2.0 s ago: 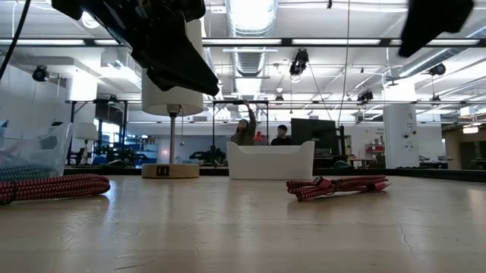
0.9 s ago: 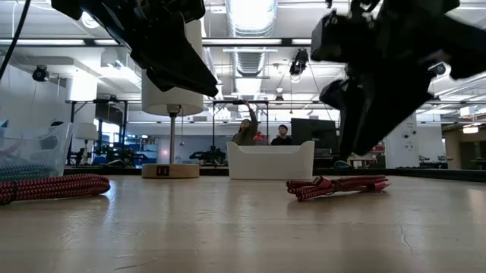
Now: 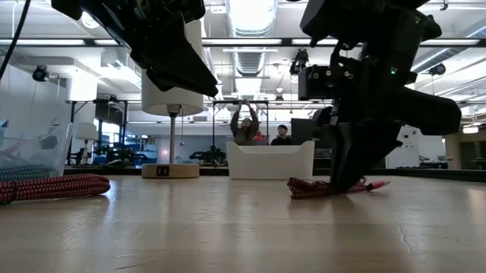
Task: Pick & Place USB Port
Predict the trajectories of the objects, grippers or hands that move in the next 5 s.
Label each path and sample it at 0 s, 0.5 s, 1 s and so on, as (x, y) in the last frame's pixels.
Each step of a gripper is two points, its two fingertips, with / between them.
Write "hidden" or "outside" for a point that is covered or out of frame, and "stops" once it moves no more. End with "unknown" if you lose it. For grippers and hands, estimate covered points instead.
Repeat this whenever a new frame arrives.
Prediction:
small red braided USB cable: (336, 187) (334, 168) (396, 86) (472, 52) hidden hidden hidden hidden hidden hidden hidden
robot's left gripper: (213, 90)/(212, 83) (213, 90)/(212, 83) (212, 90)/(211, 84) (205, 102)/(204, 97) (207, 101)/(206, 96) (212, 94)/(212, 87) stops
robot's right gripper: (341, 194)/(337, 192) (330, 163)/(330, 163) (392, 77)/(392, 77) outside outside outside outside outside outside outside outside

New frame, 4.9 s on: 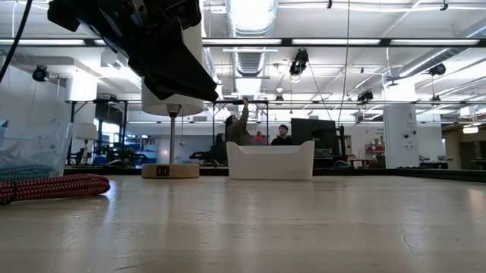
large red braided USB cable: (44, 188) (44, 188) (44, 188) (44, 188) (44, 189) (44, 190) (50, 188) (78, 135) (166, 41) (227, 12) (237, 18)
robot's left gripper: (212, 94)/(212, 87) (176, 104)/(173, 96) (95, 144)/(91, 139) (71, 156)/(70, 152) (56, 176)/(56, 176) (56, 178)/(56, 177) (58, 189)/(58, 189) (108, 139)/(108, 139) (203, 20)/(203, 19) outside outside
robot's right gripper: outside outside (357, 49)/(358, 59) (334, 73)/(336, 79) (340, 90)/(341, 94) (331, 98)/(333, 104) (315, 92)/(317, 101) (311, 89)/(312, 98) outside (276, 5)/(276, 19) outside/(266, 0)

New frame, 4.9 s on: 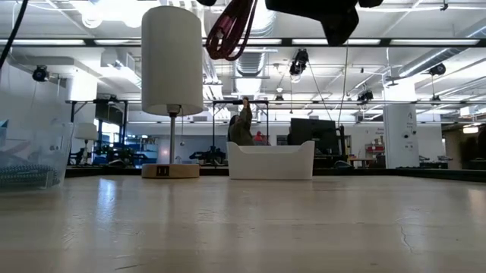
large red braided USB cable: (237, 15) (235, 29) (241, 28) (246, 27) (252, 31) (274, 51) hidden hidden hidden hidden hidden
robot's left gripper: outside outside outside outside outside outside (253, 15)/(252, 1) (252, 17)/(251, 3) (251, 19)/(250, 5) (250, 20)/(250, 6) (248, 25)/(247, 12)
robot's right gripper: outside/(266, 1) outside/(270, 5) outside outside outside (268, 8)/(268, 12) (417, 36)/(415, 41) outside outside outside outside

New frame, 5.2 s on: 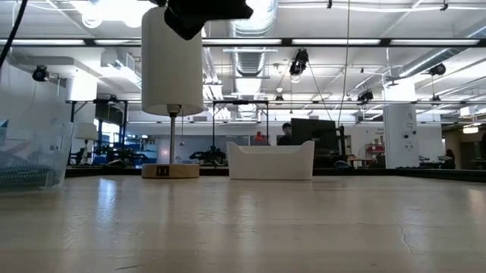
robot's left gripper: (247, 17)/(245, 4) outside outside (137, 12)/(134, 3) (124, 16)/(121, 8) (122, 44)/(118, 38) (122, 52)/(119, 48) (121, 76)/(117, 73) (120, 70)/(116, 67) stops
robot's right gripper: outside outside outside outside (361, 34)/(359, 37) (370, 46)/(366, 49) (372, 63)/(370, 65) (379, 84)/(376, 86) (389, 86)/(385, 87) (389, 76)/(386, 78) (389, 76)/(386, 78)

